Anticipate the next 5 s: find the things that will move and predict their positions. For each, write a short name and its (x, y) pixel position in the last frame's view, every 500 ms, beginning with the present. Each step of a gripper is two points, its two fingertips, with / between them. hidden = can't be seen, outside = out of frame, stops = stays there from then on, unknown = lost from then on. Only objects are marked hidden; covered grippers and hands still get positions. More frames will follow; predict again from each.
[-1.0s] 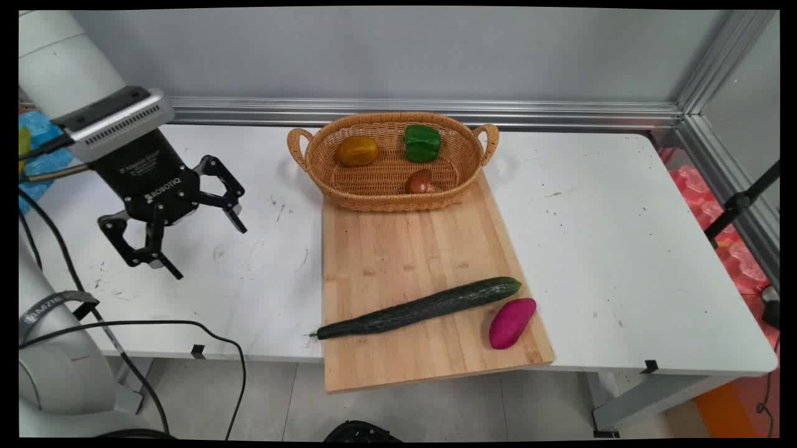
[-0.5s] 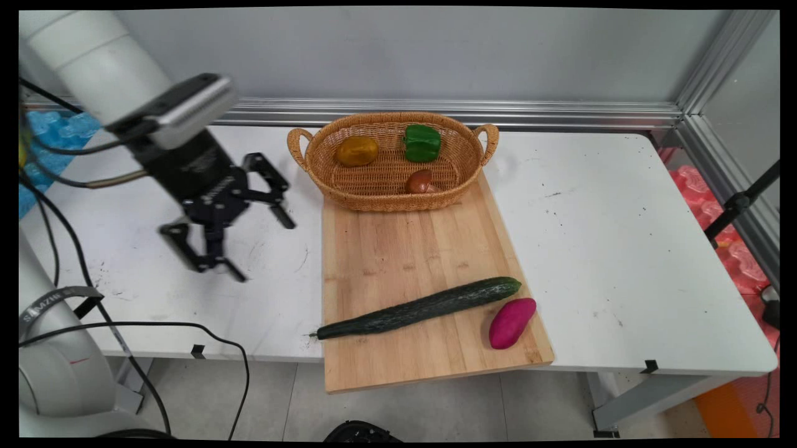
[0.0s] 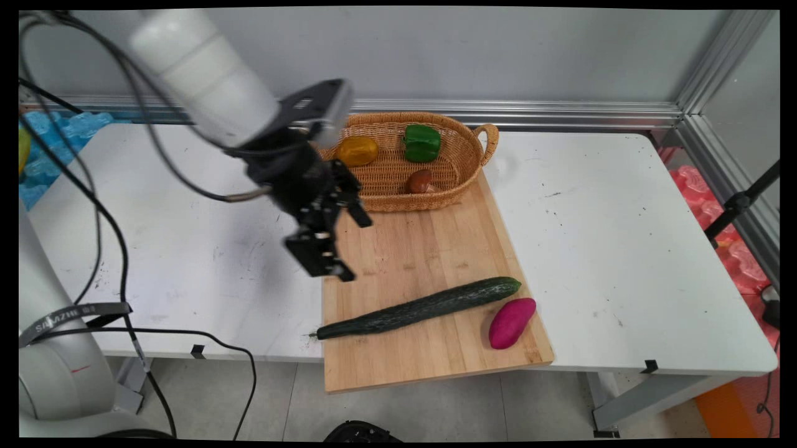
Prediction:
long green cucumber: (421, 309) (421, 309) (421, 308) (420, 307) (420, 306) (420, 302) (414, 276) (410, 222) (416, 186) (422, 150) (427, 119)
robot gripper: (350, 279)/(369, 224) (411, 289)/(411, 240) (434, 303)/(428, 268) (433, 310)/(427, 278) (431, 316)/(425, 289) (429, 318)/(424, 292) (422, 291)/(418, 266) (416, 234)/(415, 213) (421, 198)/(419, 178) (426, 162)/(423, 143) (430, 131)/(427, 112)

